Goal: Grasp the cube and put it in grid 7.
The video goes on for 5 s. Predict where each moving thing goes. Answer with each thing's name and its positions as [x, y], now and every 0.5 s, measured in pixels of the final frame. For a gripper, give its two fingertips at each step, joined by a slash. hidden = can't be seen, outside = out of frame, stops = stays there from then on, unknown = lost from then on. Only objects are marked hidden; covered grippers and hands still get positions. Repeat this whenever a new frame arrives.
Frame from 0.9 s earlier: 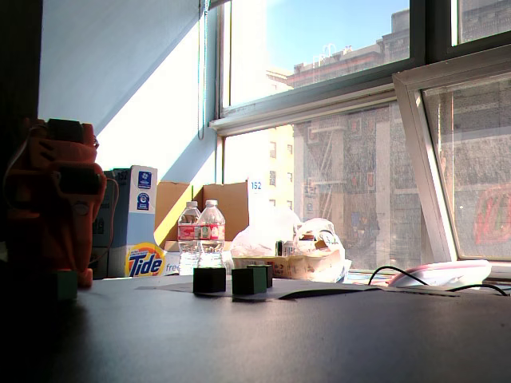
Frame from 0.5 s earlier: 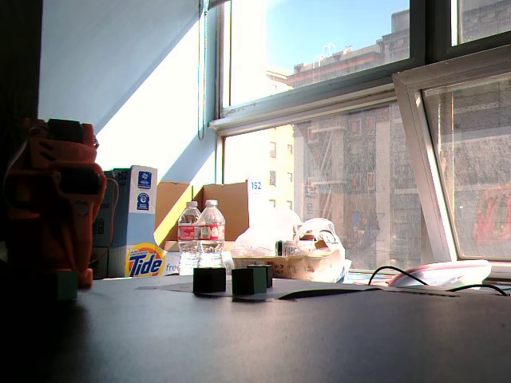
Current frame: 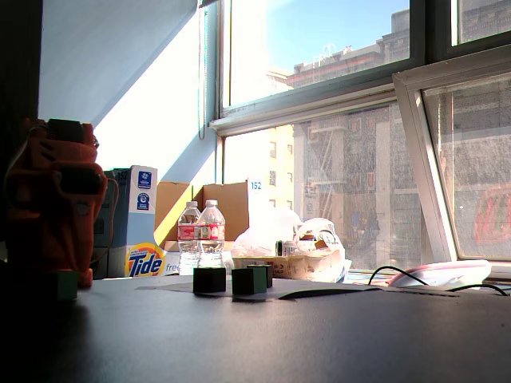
green cube: [57, 286] [57, 286] [57, 286] [57, 286] [57, 286] [62, 278] [74, 259] [141, 262] [207, 264] [274, 266] [271, 270]
orange robot gripper: [78, 286]/[85, 287] [78, 286]/[85, 287] [78, 285]/[85, 286] [60, 233]/[84, 222] [44, 238]/[89, 221] [45, 273]/[94, 262] [59, 260]/[91, 262] [127, 263]/[155, 261] [195, 267]/[219, 261] [263, 270]/[283, 261] [264, 241]/[297, 230]

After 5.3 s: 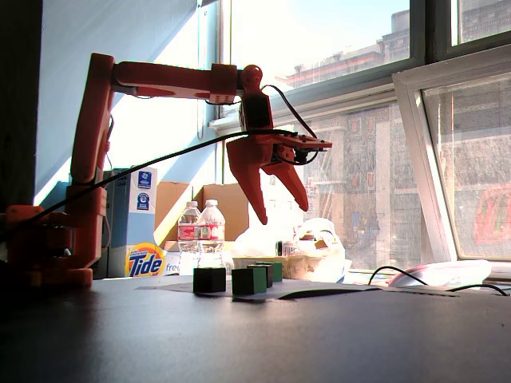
orange robot gripper: [265, 224]/[306, 211] [164, 127]/[180, 117] [123, 206]/[127, 202] [123, 250]/[126, 246] [123, 258]/[126, 253] [119, 260]/[122, 255] stops

